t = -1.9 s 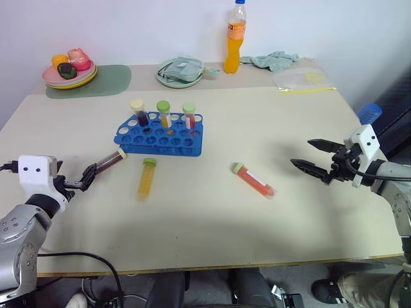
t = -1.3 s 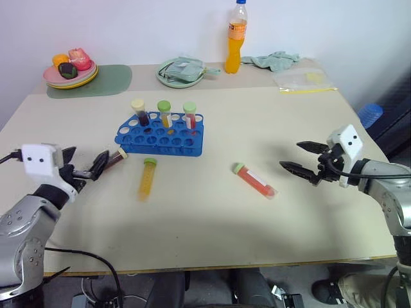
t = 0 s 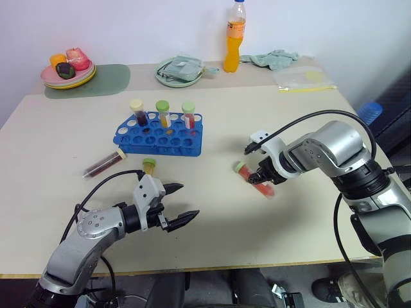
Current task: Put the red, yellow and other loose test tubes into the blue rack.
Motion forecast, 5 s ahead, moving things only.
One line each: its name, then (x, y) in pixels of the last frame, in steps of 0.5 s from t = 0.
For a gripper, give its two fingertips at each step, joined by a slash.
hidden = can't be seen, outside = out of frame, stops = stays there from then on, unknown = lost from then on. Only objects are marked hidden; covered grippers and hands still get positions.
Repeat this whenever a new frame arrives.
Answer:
red test tube with green cap: (255, 180) (218, 151) (181, 121) (177, 123) (178, 127) (182, 137) (182, 137) (186, 136) stops
yellow test tube with green cap: (146, 180) (144, 181) (141, 181) (140, 182) (140, 182) (140, 182) (140, 182) (145, 180) (133, 170) (129, 140) (153, 118)
left gripper: (184, 185)/(200, 210) (146, 170)/(167, 187) (109, 155)/(135, 164) (112, 157)/(138, 167) (120, 163)/(143, 175) (121, 163)/(145, 173) (118, 153)/(143, 163) (134, 173)/(155, 175) (126, 166)/(142, 166) (122, 136)/(136, 138) (147, 113)/(160, 113)
right gripper: (248, 181)/(258, 172) (211, 151)/(223, 144) (174, 121)/(187, 115) (170, 122)/(182, 116) (171, 126)/(183, 121) (164, 123)/(187, 107) (196, 141)/(211, 113) (202, 178)/(209, 145) (203, 187)/(209, 154) (204, 190)/(210, 159) (200, 184)/(213, 158)

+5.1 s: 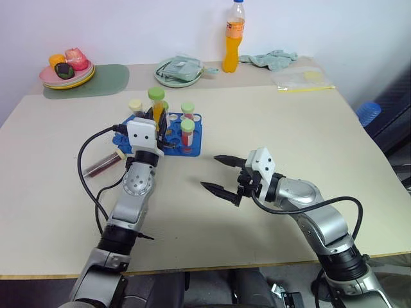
yellow test tube with green cap: (158, 114) (161, 123) (162, 126) (161, 134) (161, 134) (157, 135) (154, 135) (154, 135) (159, 134) stops
dark brown test tube with cream cap: (105, 163) (105, 163) (105, 163) (105, 163) (105, 163) (101, 165) (98, 166) (80, 154) (97, 133) (127, 120) (134, 121)
left gripper: (152, 108)/(164, 108) (153, 118)/(166, 118) (154, 121)/(168, 121) (136, 114)/(166, 118) (83, 83)/(121, 89) (93, 135)/(117, 153) (90, 159)/(107, 171) (74, 148)/(87, 156) (92, 129)/(106, 131) (122, 116)/(136, 115) (128, 117)/(141, 116)

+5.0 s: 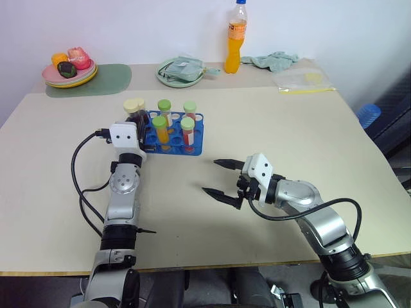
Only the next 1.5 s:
dark brown test tube with cream cap: (134, 121) (134, 124) (135, 127) (136, 131)
left gripper: (128, 117)/(141, 116) (128, 120)/(141, 119) (128, 123)/(142, 123) (110, 118)/(136, 117)
right gripper: (202, 187)/(213, 161) (202, 187)/(213, 161) (197, 180)/(210, 154) (201, 175)/(214, 149)

